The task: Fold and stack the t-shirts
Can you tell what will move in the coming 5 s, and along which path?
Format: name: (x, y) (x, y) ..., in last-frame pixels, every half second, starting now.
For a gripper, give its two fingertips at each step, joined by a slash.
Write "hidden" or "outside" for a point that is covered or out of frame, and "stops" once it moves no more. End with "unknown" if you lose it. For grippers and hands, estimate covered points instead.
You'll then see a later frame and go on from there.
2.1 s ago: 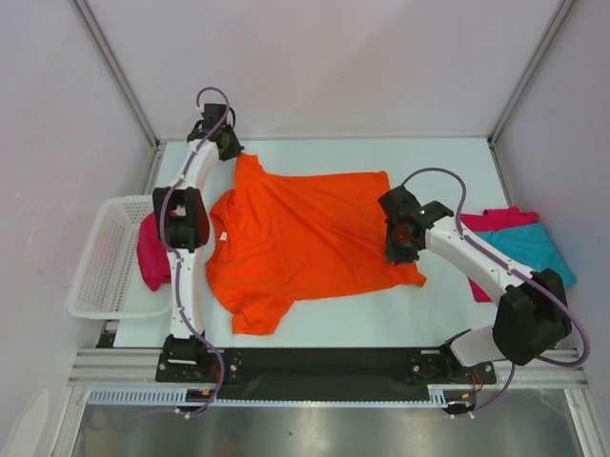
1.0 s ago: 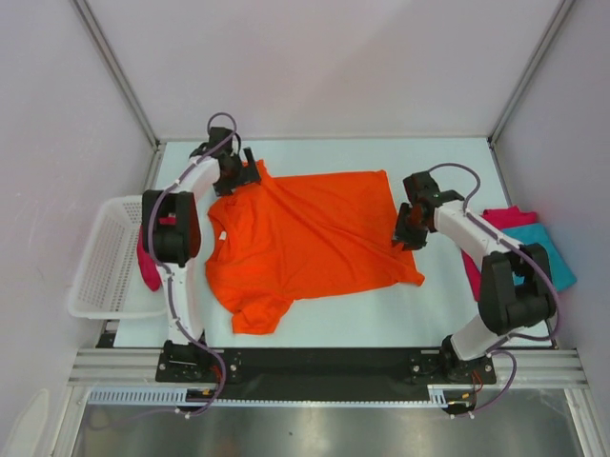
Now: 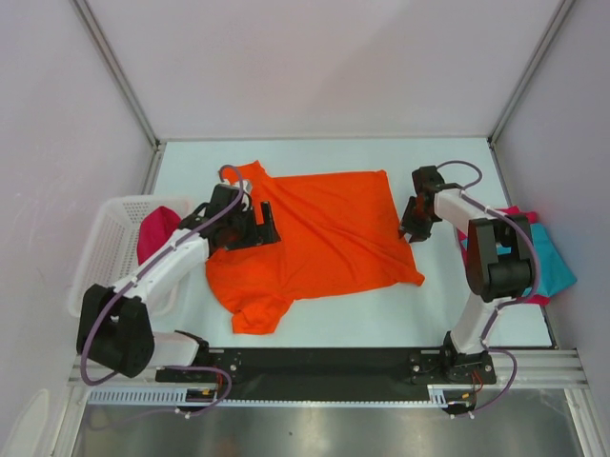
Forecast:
orange t-shirt: (305, 240) (305, 240) (310, 240) (315, 241) (319, 241) (319, 241) (319, 241) (319, 241) (319, 241) (320, 239) (323, 236)
robot's left gripper: (249, 244)/(279, 239) (250, 244)/(279, 238) (253, 244)/(281, 239) (252, 248)/(280, 242) (244, 294)/(272, 286) (243, 308)/(274, 301) (235, 323)/(267, 316) (238, 335)/(270, 326) (254, 328)/(277, 321) (273, 319)/(273, 319) (285, 291)/(285, 291)
robot's right gripper: (402, 237)/(410, 240) (408, 241)/(408, 241) (436, 236)/(436, 236) (427, 231)/(437, 235) (412, 280)/(429, 287) (399, 266)/(414, 274) (410, 263)/(424, 272) (420, 261)/(434, 270) (431, 262)/(445, 271) (440, 262)/(454, 272) (436, 270)/(449, 279)

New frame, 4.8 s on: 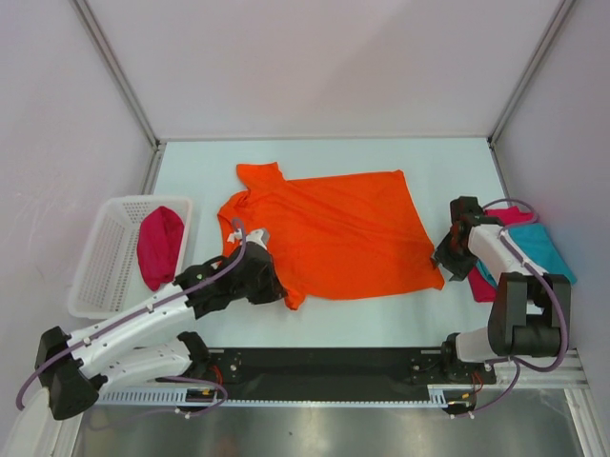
orange t-shirt: (323, 236) (323, 236) (321, 230) (320, 225) (318, 220) stops
robot's left gripper: (285, 293)/(285, 293) (282, 294)/(282, 294) (279, 293)/(279, 293) (262, 277)/(262, 277) (254, 254)/(254, 254) (258, 247)/(258, 247) (240, 249)/(269, 238) (233, 270)/(262, 259) (246, 261)/(274, 251) (243, 258)/(272, 248) (252, 247)/(284, 244)
robot's right gripper: (437, 268)/(451, 278) (434, 275)/(448, 284) (435, 283)/(435, 283) (438, 252)/(438, 252) (426, 230)/(426, 230) (412, 212)/(412, 212) (409, 208)/(415, 211) (396, 207)/(403, 209) (397, 214)/(405, 217) (400, 217)/(407, 219) (404, 224)/(411, 227)

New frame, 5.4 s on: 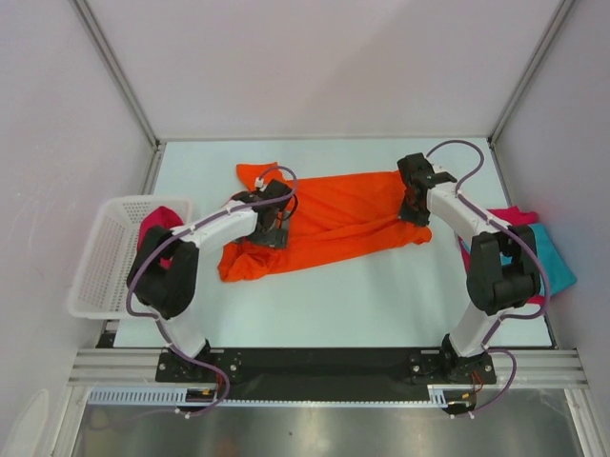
robot's left gripper: (243, 243)/(274, 247) (256, 243)/(285, 255) (258, 242)/(286, 254) (257, 244)/(281, 255) (259, 246)/(277, 254) (252, 244)/(278, 255) (253, 243)/(277, 255) (263, 244)/(285, 259) (271, 258)/(271, 259) (274, 248)/(274, 248) (264, 226)/(264, 226)

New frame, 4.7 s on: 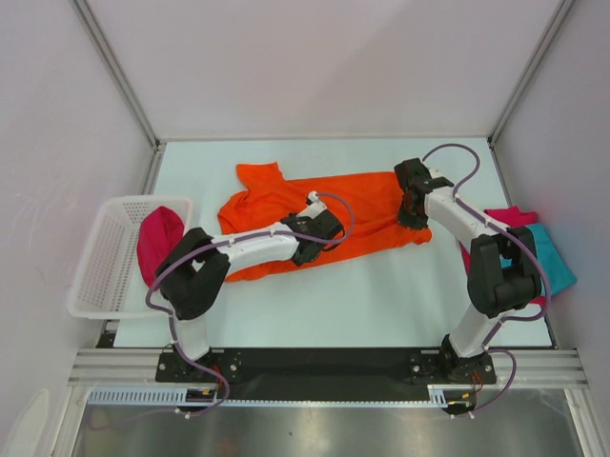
robot's left gripper: (273, 237)/(273, 237) (255, 213)/(259, 215) (241, 221)/(266, 233) (250, 235)/(277, 248) (232, 230)/(257, 241) (236, 212)/(262, 222) (228, 218)/(255, 226) (230, 247)/(260, 255) (231, 247)/(261, 254) (226, 199)/(256, 206) (221, 178)/(250, 175)
robot's right gripper: (408, 226)/(411, 227) (410, 227)/(413, 228) (411, 231)/(413, 232) (408, 231)/(411, 232) (412, 229)/(415, 229) (411, 229)/(414, 230) (410, 229)/(414, 230) (405, 231)/(411, 232) (412, 231)/(418, 233) (404, 183)/(413, 187) (406, 181)/(415, 186)

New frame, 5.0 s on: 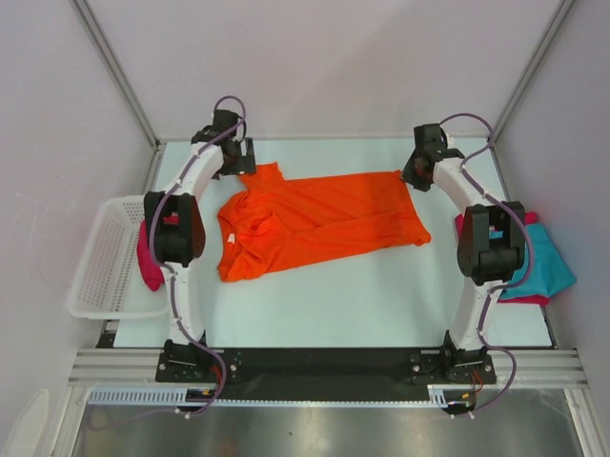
robot's left gripper: (221, 178)/(250, 175) (238, 183)/(263, 175) (230, 180)/(253, 168) (236, 179)/(257, 166) (252, 175)/(261, 166) (262, 187)/(265, 184) (253, 164)/(257, 163) (253, 175)/(256, 173) (249, 173)/(253, 172) (245, 175)/(249, 174) (245, 181)/(250, 180)
robot's right gripper: (406, 181)/(415, 186) (408, 178)/(417, 183) (409, 177)/(419, 181) (403, 184)/(414, 187) (406, 184)/(417, 186) (411, 181)/(423, 185) (401, 184)/(414, 188) (402, 175)/(415, 180) (399, 169)/(412, 175) (397, 175)/(407, 179) (398, 178)/(398, 178)

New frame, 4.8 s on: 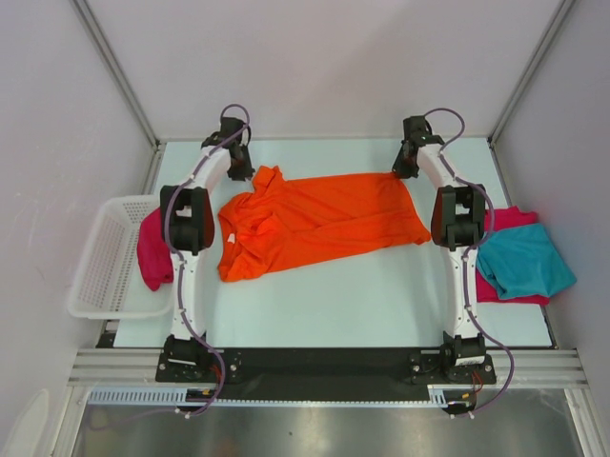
robot's left gripper: (245, 180)/(249, 179) (243, 181)/(257, 176) (239, 181)/(262, 173) (249, 157)/(271, 149) (257, 174)/(276, 166) (266, 177)/(266, 177) (252, 152)/(252, 152) (248, 176)/(248, 176) (240, 183)/(240, 183) (250, 216)/(250, 216) (230, 233)/(259, 224)
robot's right gripper: (398, 177)/(398, 177) (397, 178)/(397, 178) (396, 179)/(396, 179) (395, 179)/(395, 179) (395, 179)/(395, 179) (393, 181)/(393, 181) (394, 190)/(394, 190) (401, 183)/(401, 183) (403, 197)/(403, 197) (405, 199)/(405, 199) (405, 199)/(409, 200)

